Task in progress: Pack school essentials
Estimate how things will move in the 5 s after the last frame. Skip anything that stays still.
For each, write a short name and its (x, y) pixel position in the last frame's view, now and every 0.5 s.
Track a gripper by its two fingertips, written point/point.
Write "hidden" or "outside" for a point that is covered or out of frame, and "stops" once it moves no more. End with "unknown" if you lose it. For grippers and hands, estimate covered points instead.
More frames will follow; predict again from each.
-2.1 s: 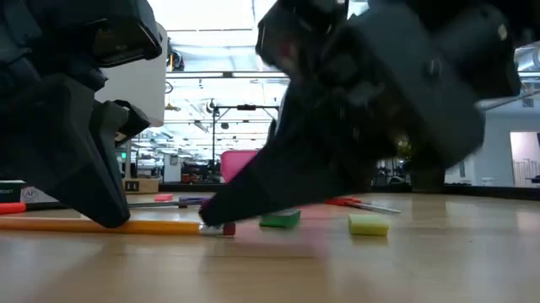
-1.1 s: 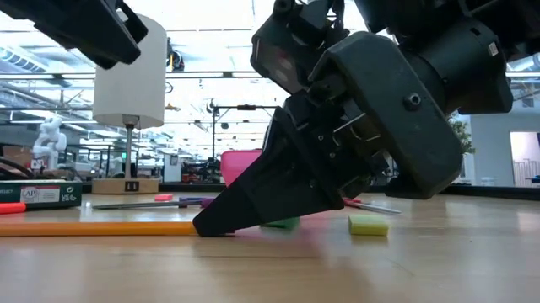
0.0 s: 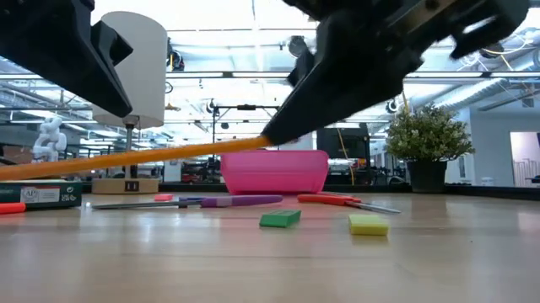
orange pencil: (135, 157) (245, 125) (277, 98) (282, 110) (275, 131) (278, 151) hidden hidden hidden hidden hidden
robot's left gripper: (123, 110)/(123, 110) (142, 114)/(142, 114) (151, 148)/(151, 148) (169, 152)/(169, 152) (180, 152)/(180, 152) (181, 151)/(181, 151) (183, 150)/(183, 150) (182, 151)/(182, 151) (173, 159)/(173, 159) (162, 166)/(158, 167) (157, 156)/(152, 155)
robot's right gripper: (273, 129)/(272, 130) (344, 91)/(342, 92) (326, 92)/(326, 92) (324, 102)/(324, 102) (315, 124)/(315, 124) (316, 139)/(315, 139) (316, 141)/(315, 141) (312, 134)/(311, 135) (326, 103)/(325, 106) (338, 71)/(334, 76) (366, 43)/(357, 53)

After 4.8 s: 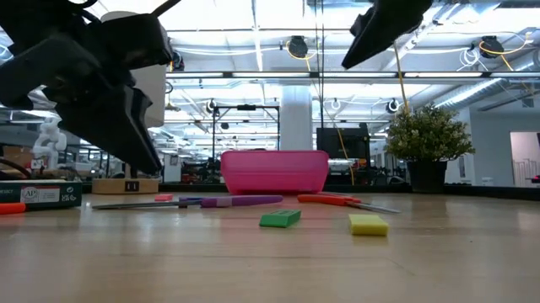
red-orange marker: (10, 208) (10, 208) (10, 208) (10, 208) (10, 208) (9, 208) (12, 200) (50, 147) (122, 110) (183, 107) (187, 110)
robot's left gripper: (156, 169)/(151, 170) (90, 137)/(84, 131) outside outside outside outside outside (16, 152)/(12, 149) (158, 105)/(156, 102) (196, 108)/(195, 107) (202, 111)/(201, 110)
robot's right gripper: (352, 56)/(346, 63) (391, 42)/(378, 53) (396, 45)/(381, 54) (389, 39)/(374, 49) (387, 37)/(372, 46) (389, 36)/(375, 47) (406, 23)/(390, 38) (318, 1)/(314, 15) (279, 43)/(278, 53) (246, 87)/(248, 92) (235, 88)/(237, 91)

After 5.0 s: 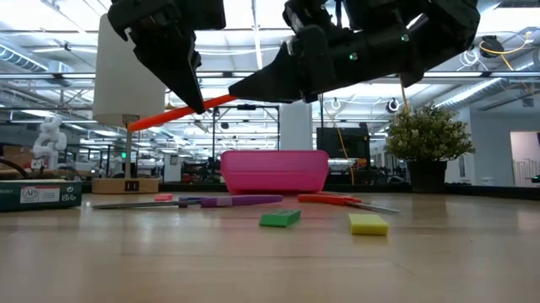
red-orange marker: (187, 110) (188, 117) (195, 123) (225, 121) (255, 120) (270, 130) (266, 151) hidden hidden hidden hidden
robot's left gripper: (202, 111)/(201, 110) (202, 111)/(201, 110) (204, 106)/(201, 105) (173, 109)/(169, 113) (169, 131)/(167, 138) (183, 129)/(181, 134) (192, 126)/(190, 129) (195, 125)/(193, 127) (188, 140)/(181, 142) (164, 179)/(156, 182) (168, 190)/(162, 194)
robot's right gripper: (235, 88)/(237, 91) (235, 91)/(236, 92) (243, 107)/(243, 107) (275, 99)/(275, 99) (296, 105)/(296, 106) (294, 113)/(294, 114) (292, 136)/(292, 137) (293, 137)/(293, 140) (309, 110)/(308, 115) (322, 85)/(319, 90) (333, 103)/(329, 105)

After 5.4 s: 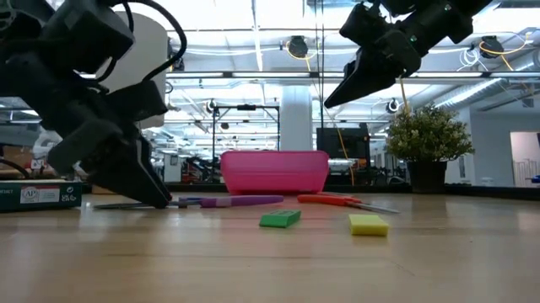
purple-handled scissors: (197, 202) (203, 202) (208, 202) (215, 185) (216, 184) (217, 184) (228, 177) (247, 157) (265, 111) (277, 79) (282, 95)
robot's left gripper: (168, 202)/(163, 207) (166, 219)/(165, 222) (179, 205)/(178, 207) (188, 177)/(188, 177) (185, 185)/(184, 185) (185, 185)/(185, 185) (188, 181)/(188, 182) (196, 143)/(190, 157) (201, 131)/(199, 140) (201, 135)/(202, 135) (202, 137)/(204, 137)
robot's right gripper: (331, 101)/(328, 103) (329, 97)/(325, 100) (329, 98)/(326, 100) (330, 98)/(326, 101) (322, 101)/(318, 104) (278, 162)/(273, 157) (268, 170)/(267, 168) (282, 138)/(281, 137) (305, 101)/(304, 101) (315, 61)/(315, 60) (318, 92)/(317, 91)

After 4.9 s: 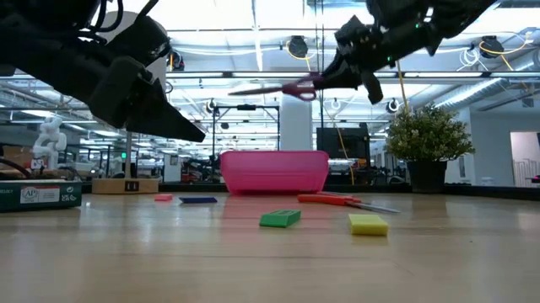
purple-handled scissors: (283, 89) (278, 120) (273, 151) hidden hidden hidden hidden hidden hidden hidden hidden
robot's right gripper: (316, 84)/(316, 82) (317, 133)/(316, 131) (316, 138)/(315, 137) (313, 137)/(311, 135) (312, 139)/(308, 135) (317, 153)/(315, 151) (319, 169)/(319, 169) (314, 177)/(314, 177) (310, 139)/(310, 139) (343, 125)/(343, 125) (358, 168)/(349, 167)

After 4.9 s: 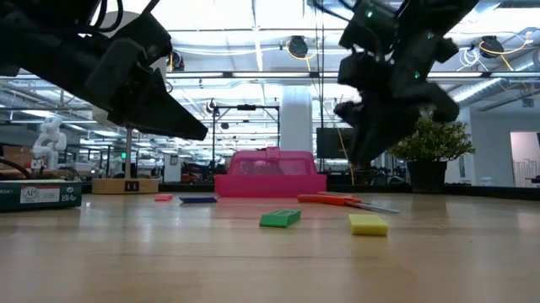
red-handled scissors: (344, 201) (344, 201) (325, 201) (323, 201) (321, 201) (319, 201) (318, 201) (317, 201) (318, 201) (318, 200) (316, 194)
robot's right gripper: (360, 158)/(354, 158) (356, 192)/(343, 189) (355, 208)/(353, 208) (347, 196)/(347, 195) (341, 179)/(340, 179) (352, 191)/(340, 188) (355, 201)/(351, 201) (360, 199)/(354, 201) (373, 191)/(361, 190) (376, 194)/(367, 193) (374, 203)/(371, 203)

